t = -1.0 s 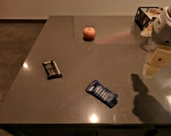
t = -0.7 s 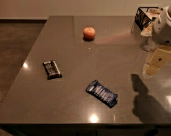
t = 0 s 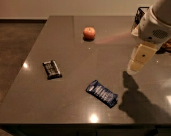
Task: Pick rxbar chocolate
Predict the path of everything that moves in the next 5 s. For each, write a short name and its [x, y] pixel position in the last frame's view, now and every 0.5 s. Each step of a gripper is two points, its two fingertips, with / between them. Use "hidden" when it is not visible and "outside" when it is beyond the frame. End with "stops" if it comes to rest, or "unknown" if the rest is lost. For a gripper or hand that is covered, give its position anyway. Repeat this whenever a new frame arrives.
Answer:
robot gripper: [131, 73]/[132, 33] [111, 73]/[117, 38] [91, 76]/[100, 43] [73, 82]/[83, 51] [58, 84]/[69, 54] [48, 84]/[61, 56] [42, 84]/[54, 57] [45, 79]/[54, 62] [48, 75]/[52, 67] [48, 74]/[52, 68] [50, 73]/[53, 66]

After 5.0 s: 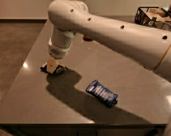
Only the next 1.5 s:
black chocolate rxbar: [54, 69] [54, 59] [55, 52] [55, 47]
robot gripper: [50, 73]/[53, 66] [52, 64]/[55, 58] [53, 56]/[56, 50] [53, 51]/[56, 46]

